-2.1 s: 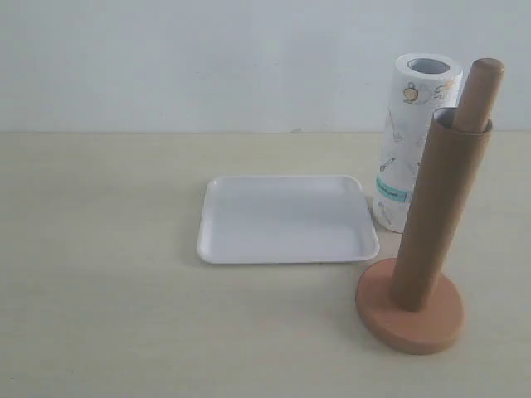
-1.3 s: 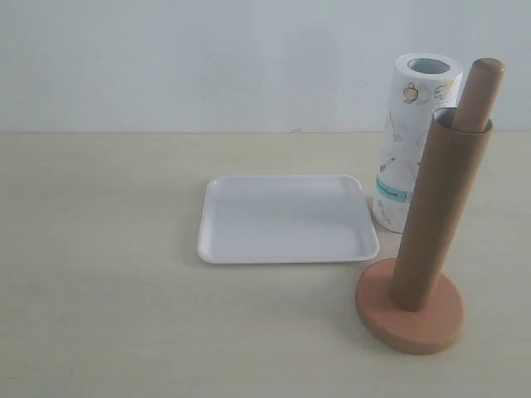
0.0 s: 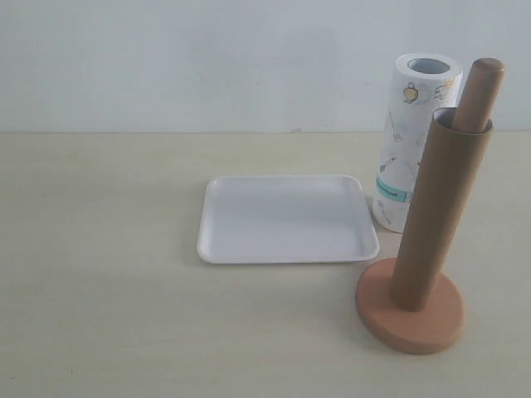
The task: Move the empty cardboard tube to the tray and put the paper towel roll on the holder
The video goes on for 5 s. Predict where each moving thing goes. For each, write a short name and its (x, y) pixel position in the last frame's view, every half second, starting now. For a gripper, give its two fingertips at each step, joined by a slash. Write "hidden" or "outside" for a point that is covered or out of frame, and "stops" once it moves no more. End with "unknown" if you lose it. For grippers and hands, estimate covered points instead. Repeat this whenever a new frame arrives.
brown cardboard tube: (437, 207) (437, 207) (437, 207) (437, 207) (439, 207) (455, 178) (489, 97) (513, 27) hidden (298, 21) (201, 69)
robot's right gripper: outside outside (500, 215)/(501, 215) (463, 239)/(469, 238) (403, 219)/(473, 211) (410, 213)/(449, 207) (488, 88)/outside outside outside outside (184, 102)/(220, 53)

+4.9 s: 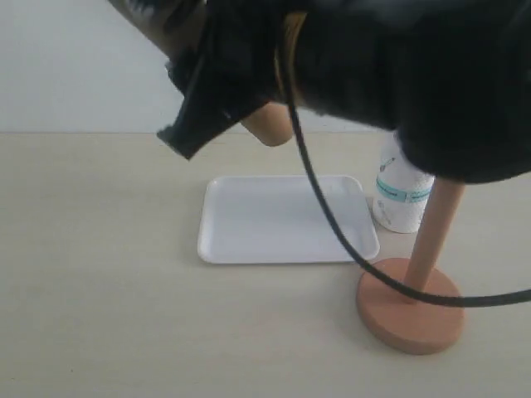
brown cardboard tube: (197, 58) (222, 143) (260, 176) (270, 204) (276, 208) (276, 206) (274, 188) (271, 179) stops
robot's right gripper: (176, 80)/(217, 31) (217, 177)/(234, 135) (261, 197)/(272, 159) (273, 226)/(279, 188) (280, 228)/(284, 190) (282, 233)/(287, 187) (287, 232)/(291, 183) (295, 228)/(299, 178) (251, 175)/(250, 162) (259, 70)/(259, 70) (309, 59)/(309, 59)

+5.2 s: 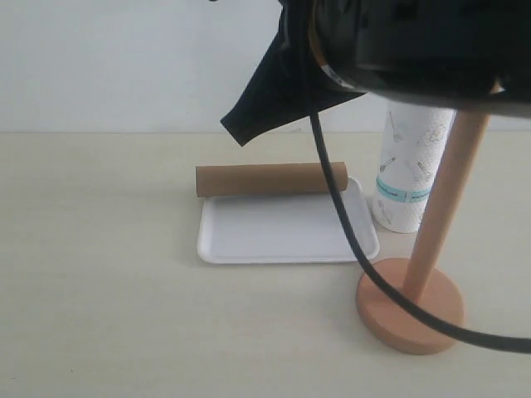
robot's right gripper: (309, 60)/(309, 59) (303, 59)/(303, 59) (348, 185)/(348, 185) (388, 237)/(388, 237) outside outside outside outside outside stops

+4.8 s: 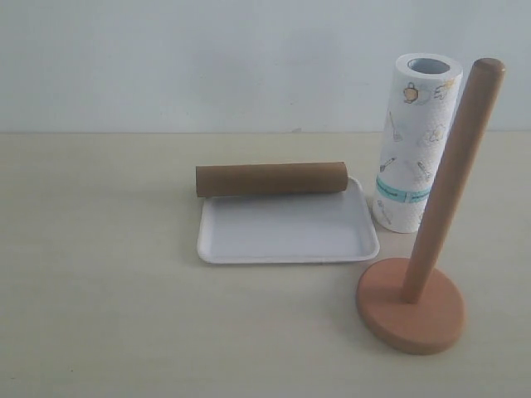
robot's left gripper: outside outside outside outside outside outside outside outside (201, 56)/(209, 60) (290, 82)/(324, 105) (335, 94)/(378, 116)

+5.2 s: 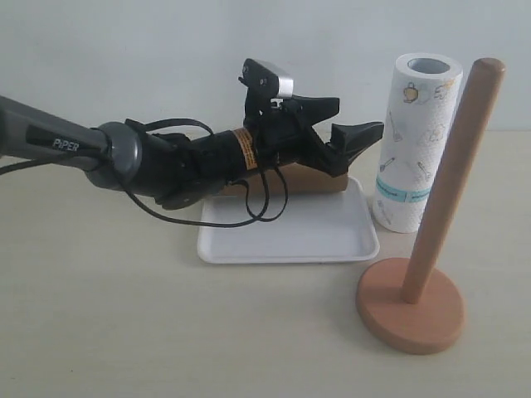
robot's left gripper: (342, 105)/(383, 130) (361, 103)/(402, 126) (378, 103)/(422, 126) (380, 104)/(423, 127) (382, 108)/(424, 131) (385, 117)/(432, 145) (378, 119)/(430, 149) (386, 109)/(439, 139) (394, 106)/(448, 137) (407, 118)/(461, 150) (407, 119)/(450, 141)

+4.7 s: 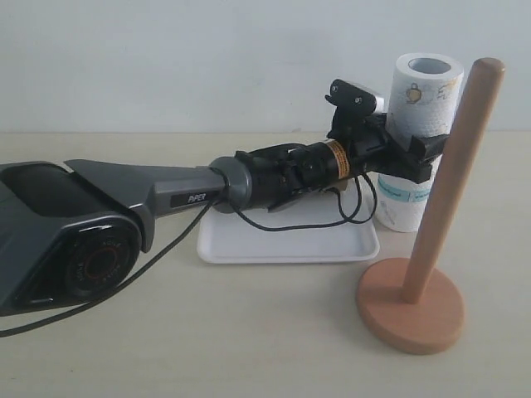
printed white paper towel roll: (416, 142) (408, 129) (408, 85) (409, 36) (428, 8) (469, 2) (472, 6) (485, 12) (480, 35) (472, 62) (456, 108)
robot's left gripper: (406, 119)/(449, 140) (403, 107)/(445, 135) (405, 38)/(456, 62) outside outside outside outside outside outside outside (457, 49)/(522, 80)

